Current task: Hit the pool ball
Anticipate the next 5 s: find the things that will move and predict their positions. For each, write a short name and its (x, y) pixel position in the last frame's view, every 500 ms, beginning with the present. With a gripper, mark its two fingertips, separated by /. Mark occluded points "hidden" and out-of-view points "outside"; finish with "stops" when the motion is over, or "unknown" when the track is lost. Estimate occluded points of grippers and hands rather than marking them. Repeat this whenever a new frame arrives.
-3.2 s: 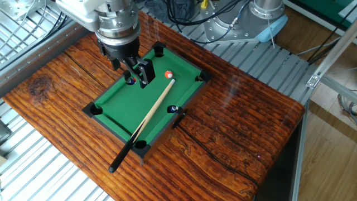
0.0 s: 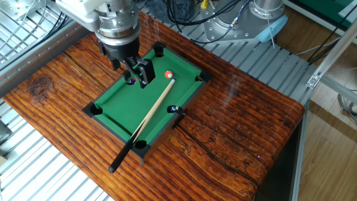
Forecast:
gripper: (143, 83)/(119, 67) (143, 83)/(119, 67) (143, 83)/(119, 67) (133, 76)/(133, 76) (135, 74)/(135, 74) (128, 82)/(128, 82) (125, 99)/(125, 99) (132, 113)/(131, 113) (136, 119)/(136, 118) (134, 112)/(133, 112) (133, 111)/(132, 110)

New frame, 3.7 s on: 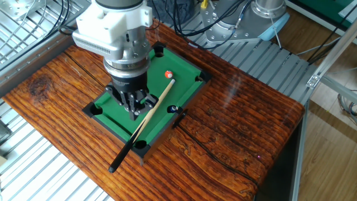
gripper: (135, 116)/(135, 116) (136, 118)/(135, 118) (133, 111)/(132, 111) (133, 109)/(133, 108) (132, 104)/(132, 103) (133, 105)/(133, 105) (134, 111)/(134, 111) (133, 117)/(133, 117) (126, 125)/(125, 125) (123, 132)/(122, 132) (122, 142)/(114, 138)

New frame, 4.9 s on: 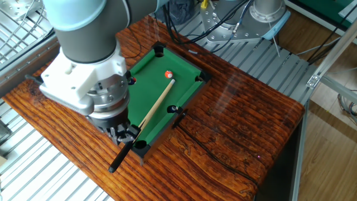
orange and white pool ball: (168, 74) (168, 74) (168, 74) (168, 74) (168, 74) (168, 74) (168, 74) (168, 74) (166, 68) (162, 59) (163, 59)
gripper: (122, 142)/(115, 138) (124, 151)/(112, 145) (126, 154)/(110, 147) (126, 155)/(110, 147) (125, 157)/(109, 148) (125, 158)/(110, 150) (127, 157)/(112, 149) (128, 158)/(113, 150) (125, 160)/(114, 154) (120, 160)/(117, 159) (118, 161)/(118, 160)

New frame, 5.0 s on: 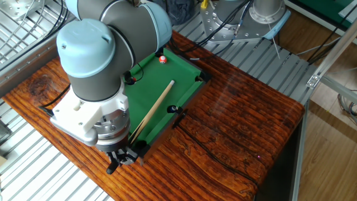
wooden pool cue with black handle: (141, 127) (142, 128) (141, 130) (141, 131) (143, 129) (144, 126) (146, 122) (146, 119) (147, 118) (148, 115) (149, 112)
gripper: (118, 160)/(118, 160) (119, 162)/(118, 161) (119, 165)/(119, 164) (124, 169)/(123, 168) (130, 166)/(130, 166) (131, 162)/(130, 162) (132, 158)/(132, 157) (132, 153)/(131, 153) (133, 151)/(132, 151) (135, 148)/(135, 148) (137, 144)/(137, 144)

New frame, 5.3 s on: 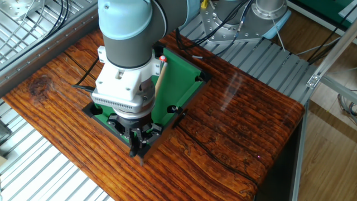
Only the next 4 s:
wooden pool cue with black handle: (149, 109) (149, 107) (148, 105) (148, 104) (149, 102) (151, 103) (152, 104) stops
gripper: (138, 143)/(138, 143) (139, 140)/(139, 140) (139, 138)/(138, 138) (139, 136)/(138, 136) (139, 133)/(139, 133) (142, 133)/(142, 133) (146, 136)/(136, 133) (147, 139)/(127, 134) (129, 142)/(129, 142)

